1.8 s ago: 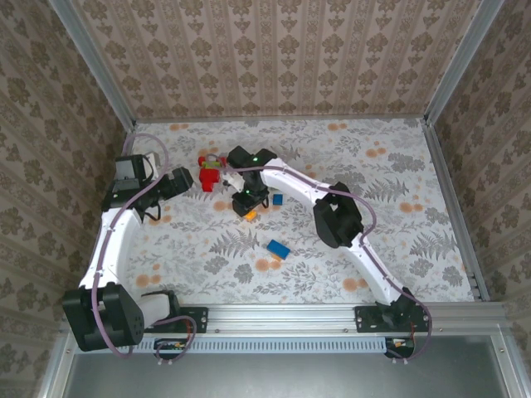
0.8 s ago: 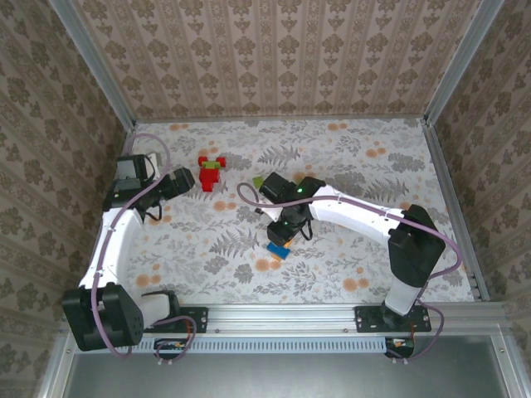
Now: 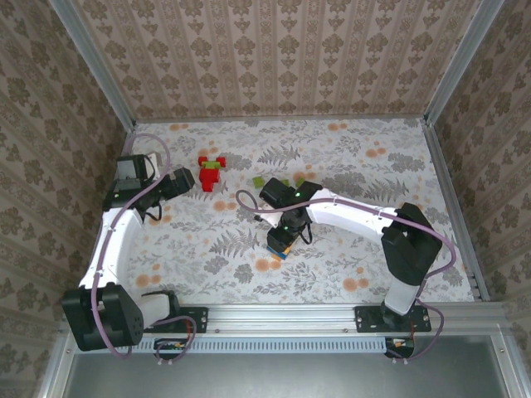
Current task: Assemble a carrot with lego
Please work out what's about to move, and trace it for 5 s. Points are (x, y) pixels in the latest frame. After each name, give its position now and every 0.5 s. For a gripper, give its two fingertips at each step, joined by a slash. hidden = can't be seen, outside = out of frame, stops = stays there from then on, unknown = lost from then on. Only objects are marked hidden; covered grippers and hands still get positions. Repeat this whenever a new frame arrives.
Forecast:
long orange lego brick: (281, 246) (280, 247) (280, 248) (279, 248) (277, 250) (277, 250) (277, 250) (277, 250) (276, 253) (276, 254) (272, 255)
robot's right gripper: (276, 247)/(282, 240) (275, 248)/(281, 241) (274, 249)/(280, 242) (274, 249)/(280, 243) (272, 250)/(278, 244) (271, 250)/(277, 245) (271, 251)/(278, 246) (271, 250)/(278, 246) (271, 253)/(278, 248) (271, 254)/(277, 249) (267, 256)/(273, 252)

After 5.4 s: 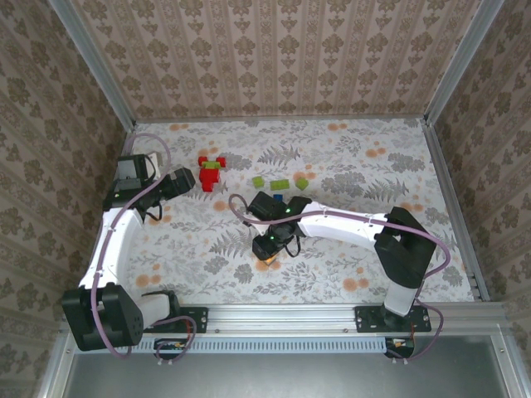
robot's right gripper: (262, 256)/(268, 252) (264, 255)/(270, 248) (266, 257)/(273, 246) (263, 253)/(275, 235) (268, 188)/(288, 181) (269, 199)/(288, 195) (271, 197)/(287, 195) (272, 199)/(285, 197) (276, 200)/(284, 199) (270, 222)/(277, 217) (272, 241)/(278, 234)

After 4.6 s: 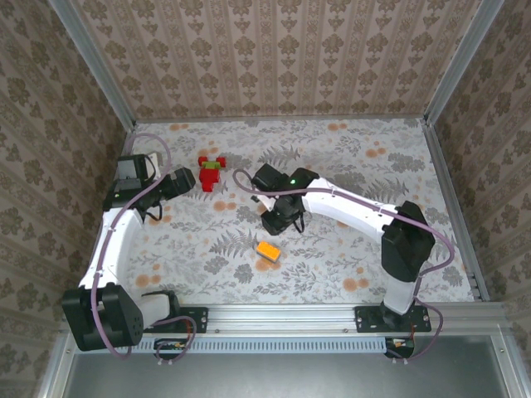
robot's right gripper: (273, 228)/(280, 222) (271, 244)/(277, 236) (265, 249)/(271, 241) (266, 250)/(271, 242) (265, 251)/(270, 242) (263, 251)/(267, 243) (263, 251)/(268, 244) (264, 254)/(268, 246) (263, 253)/(267, 245) (263, 251)/(267, 243) (260, 247)/(264, 239)

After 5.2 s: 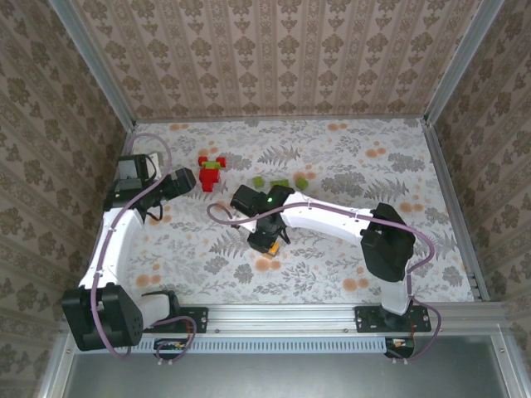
robot's right gripper: (260, 245)/(265, 237) (263, 250)/(271, 235) (258, 225)/(270, 206) (264, 177)/(277, 156) (279, 190)/(288, 170) (279, 193)/(286, 175) (278, 192)/(282, 181) (277, 190)/(280, 183) (282, 183)/(287, 177) (271, 228)/(276, 219) (269, 240)/(274, 232)

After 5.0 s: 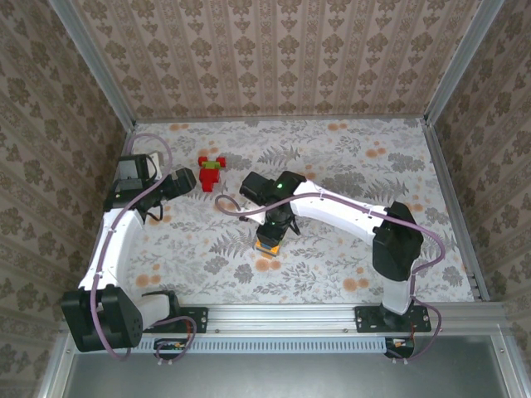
long orange lego brick: (268, 245) (268, 245) (268, 245) (268, 245) (268, 245) (268, 245) (268, 245) (268, 246) (266, 252) (266, 260) (268, 261)
long blue lego brick: (267, 247) (267, 247) (267, 247) (267, 247) (267, 247) (267, 247) (267, 247) (267, 248) (266, 254) (266, 261) (268, 263)
robot's right gripper: (270, 240)/(274, 232) (268, 241)/(273, 232) (268, 243)/(272, 234) (267, 245)/(271, 236) (265, 245)/(270, 236) (265, 246)/(270, 237) (266, 247)/(270, 238) (267, 247)/(271, 238) (263, 255)/(264, 246) (266, 261)/(267, 252) (270, 267)/(271, 252)

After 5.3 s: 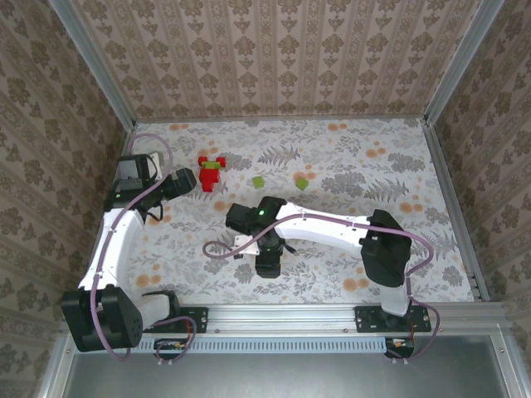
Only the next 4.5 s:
robot's left gripper: (164, 189)/(190, 179) (172, 181)/(196, 172) (213, 192)/(236, 200) (220, 202)/(244, 217) (225, 203)/(248, 219) (234, 206)/(255, 225) (253, 227)/(266, 255) (264, 242)/(271, 273) stops
robot's right gripper: (270, 271)/(271, 249) (261, 237)/(267, 208) (301, 172)/(321, 157) (296, 191)/(310, 178) (297, 186)/(305, 179) (299, 188)/(305, 182) (304, 188)/(311, 184) (308, 200)/(315, 197) (306, 208)/(314, 205) (306, 219)/(314, 215)

